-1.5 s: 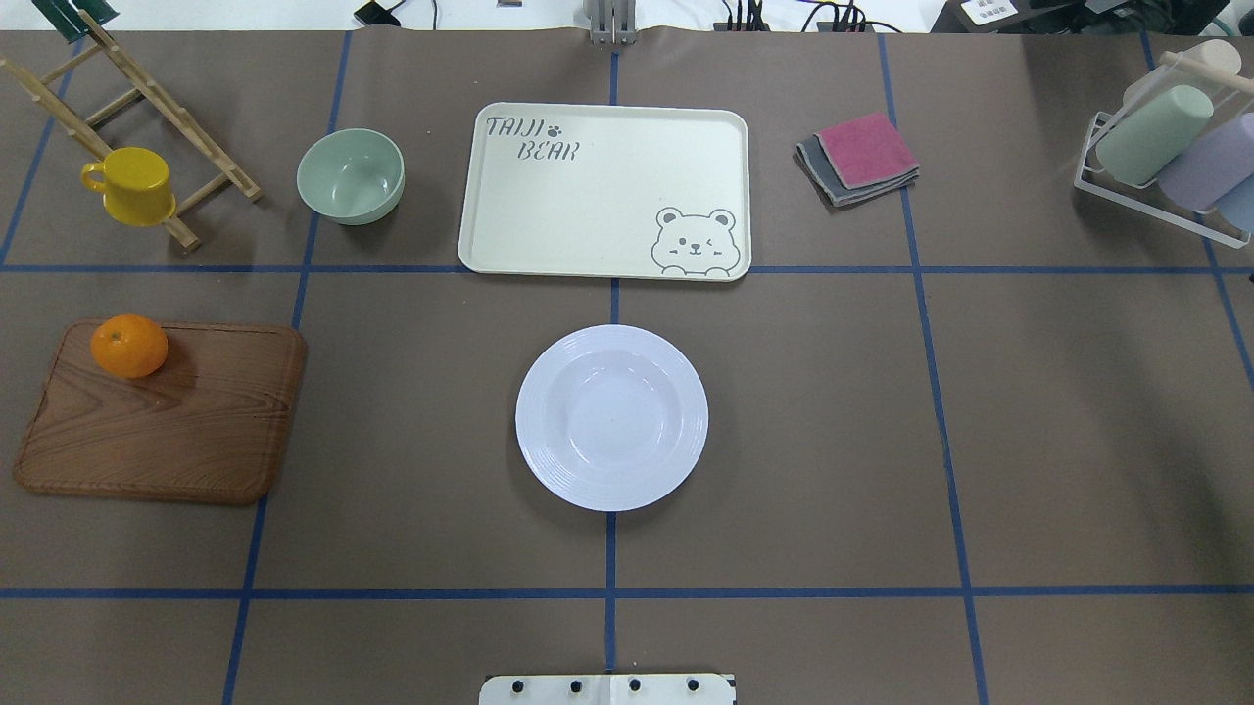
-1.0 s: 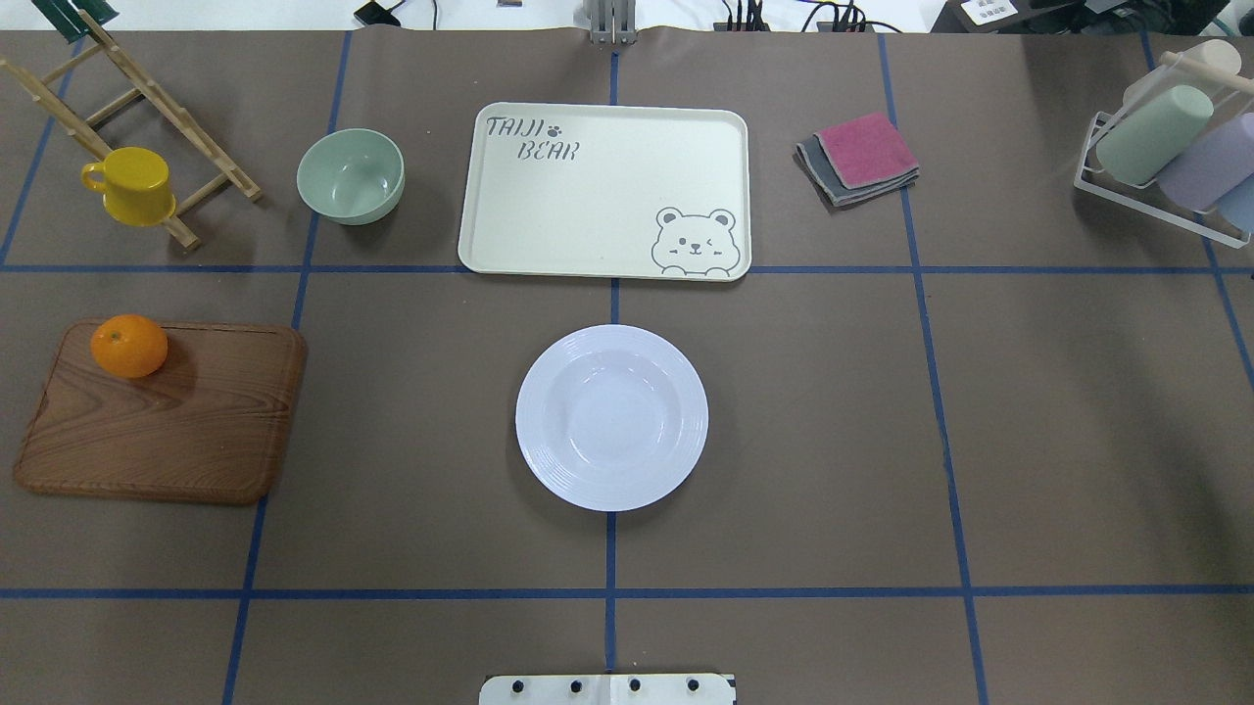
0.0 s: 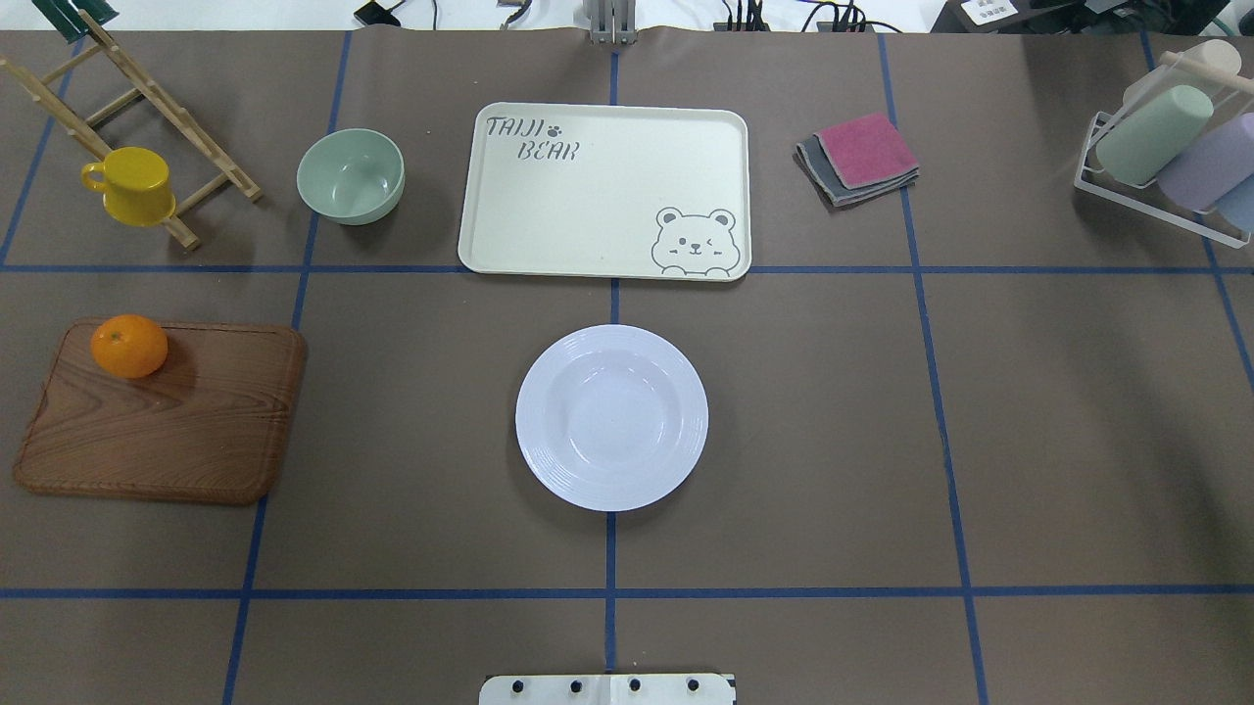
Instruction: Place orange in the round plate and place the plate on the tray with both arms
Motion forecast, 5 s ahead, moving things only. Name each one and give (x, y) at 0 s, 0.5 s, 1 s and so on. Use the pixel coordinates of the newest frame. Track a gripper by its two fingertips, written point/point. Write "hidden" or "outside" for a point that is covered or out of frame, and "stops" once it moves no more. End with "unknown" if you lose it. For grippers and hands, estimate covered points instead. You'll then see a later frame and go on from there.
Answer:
orange: (129, 347) (129, 347) (129, 347) (129, 347) (129, 347) (129, 347) (129, 347) (129, 345) (129, 342) (209, 307) (372, 290)
robot's left gripper: outside outside outside outside outside/(20, 301) (39, 288)/(87, 329) (93, 311)/(137, 353) (109, 319)/(153, 361) (115, 323)/(156, 361) (196, 290)/(235, 317) (361, 282)/(410, 297)

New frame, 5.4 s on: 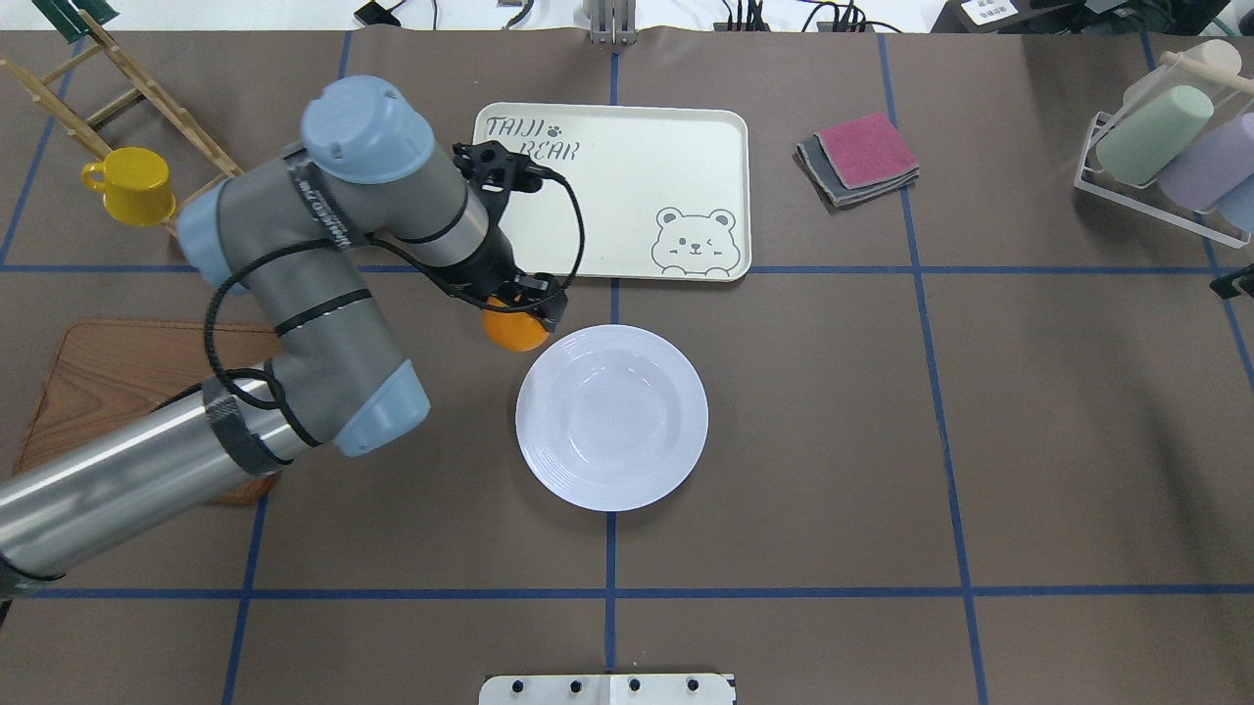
orange: (517, 319) (570, 372) (606, 408) stops
robot's left gripper: (495, 310)/(548, 325) (576, 370)/(631, 388) (585, 399)/(639, 417) (584, 397)/(639, 415) (580, 391)/(645, 413) (561, 363)/(629, 384) (427, 299)/(493, 323) (361, 255)/(424, 281) (345, 240)/(408, 265) (333, 237)/(395, 261) (325, 240)/(387, 264)
robot's right gripper: (1219, 289)/outside (1210, 293)/(1249, 239) (1209, 293)/(1249, 240) (1206, 301)/(1243, 250) (1193, 290)/(1230, 240) (1155, 289)/(1191, 237) (996, 326)/(1048, 292) (775, 375)/(840, 355) (708, 373)/(765, 383) (687, 369)/(733, 400) (676, 387)/(717, 425)

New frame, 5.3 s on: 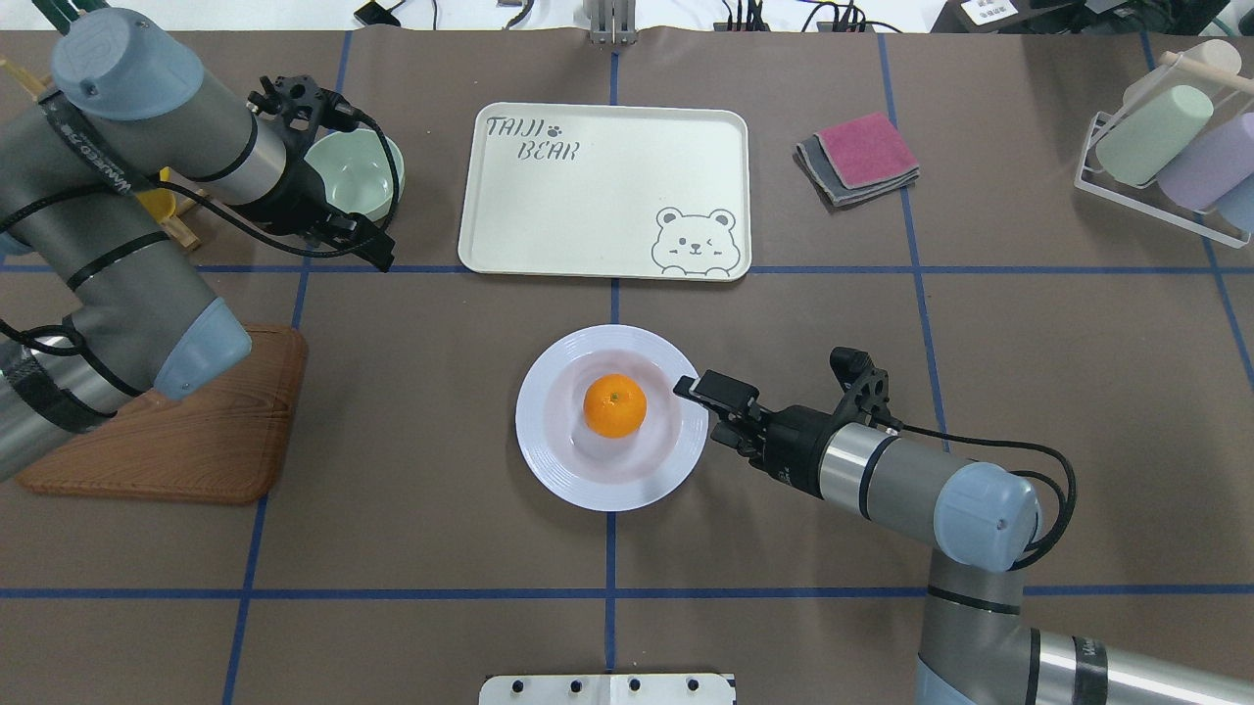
orange: (615, 407) (615, 407) (615, 407) (614, 407) (611, 401) (607, 380) (604, 327) (602, 253) (599, 156) (592, 138) (593, 146)
round white plate: (611, 417) (611, 417) (611, 417) (611, 417) (609, 415) (607, 409) (602, 356) (597, 279) (593, 173) (586, 154) (586, 164)
robot's left gripper: (325, 240)/(387, 264) (325, 237)/(388, 261) (324, 238)/(387, 261) (324, 238)/(387, 261) (324, 238)/(387, 261) (325, 238)/(388, 262) (325, 238)/(388, 262) (317, 242)/(380, 266) (301, 250)/(364, 276) stops
robot's right gripper: (678, 387)/(711, 429) (689, 403)/(713, 443) (691, 408)/(716, 445) (677, 406)/(695, 435) (675, 412)/(682, 424) (675, 409)/(676, 411) (669, 382)/(671, 385) (661, 292)/(662, 295) (646, 190)/(647, 193) (634, 176)/(635, 179) (630, 170)/(637, 196)

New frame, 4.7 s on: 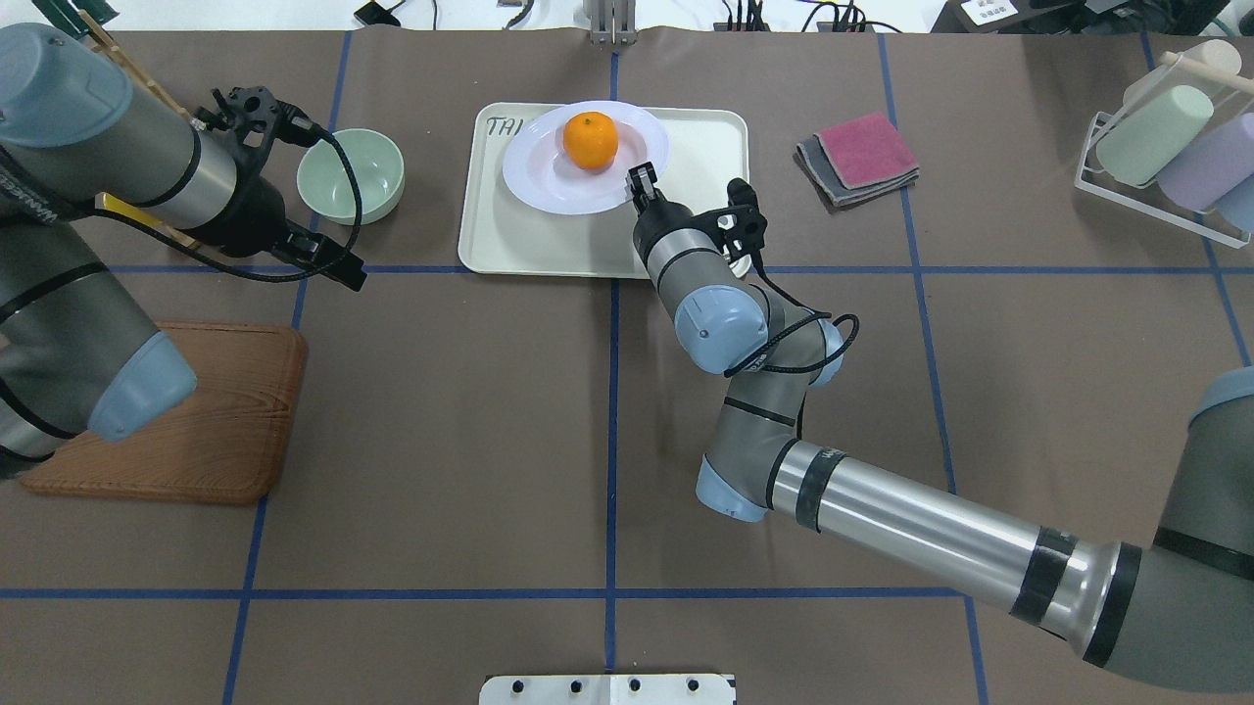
robot's left gripper: (296, 255)/(360, 282) (298, 257)/(361, 282) (295, 257)/(359, 282) (242, 225)/(303, 258) (138, 194)/(192, 242) (27, 159)/(76, 213) outside outside outside outside outside
robot's right gripper: (633, 177)/(635, 183) (636, 176)/(649, 225) (661, 237)/(688, 292) (782, 303)/(833, 316) (991, 269)/(1041, 245) (1154, 276)/(1199, 230) outside outside outside stops

